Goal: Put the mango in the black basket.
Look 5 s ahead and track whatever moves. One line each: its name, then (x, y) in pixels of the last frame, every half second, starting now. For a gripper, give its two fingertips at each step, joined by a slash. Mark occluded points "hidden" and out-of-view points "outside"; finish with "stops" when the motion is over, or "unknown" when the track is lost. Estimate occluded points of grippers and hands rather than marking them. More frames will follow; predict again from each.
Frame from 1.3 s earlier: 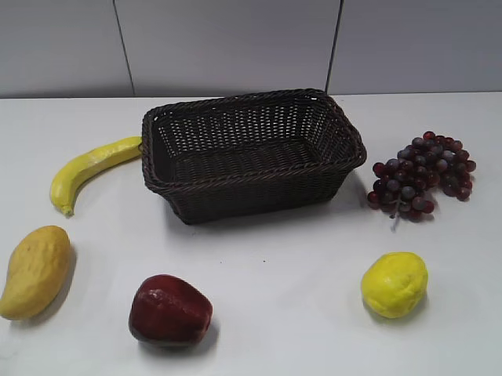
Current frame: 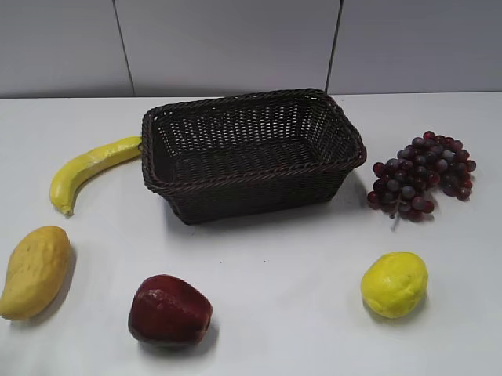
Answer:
orange-yellow mango: (35, 273) (35, 273) (35, 273) (34, 271) (63, 250) (124, 209) (186, 168) (217, 158) (225, 160) stops
black robot gripper: outside outside (59, 270)/(1, 263) (67, 273)/(2, 271) (95, 253)/(32, 250) (153, 210)/(96, 207) (212, 166)/(159, 164) (230, 124)/(176, 123) (131, 74)/(70, 69) outside outside

